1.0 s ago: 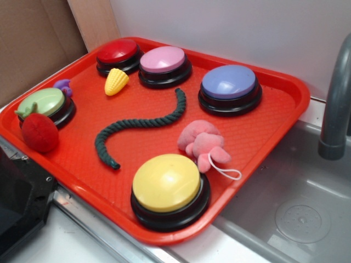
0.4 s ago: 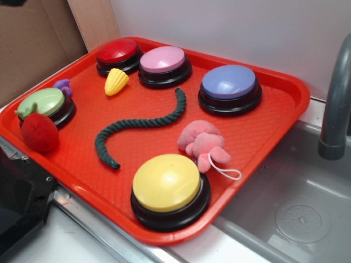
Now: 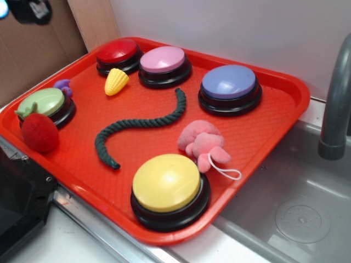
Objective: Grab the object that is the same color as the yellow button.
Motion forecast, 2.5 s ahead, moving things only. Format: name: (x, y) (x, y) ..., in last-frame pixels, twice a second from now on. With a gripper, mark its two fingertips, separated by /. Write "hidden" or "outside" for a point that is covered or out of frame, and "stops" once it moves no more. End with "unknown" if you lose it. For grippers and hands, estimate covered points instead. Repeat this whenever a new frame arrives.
yellow toy corn: (116, 82) (116, 82) (116, 82) (116, 82) (113, 81) (104, 78)
robot's right gripper: (8, 24)/(42, 30) (55, 44)/(92, 48) (87, 71)/(121, 74) (98, 84)/(131, 88) (103, 91)/(131, 94) (100, 90)/(122, 90)

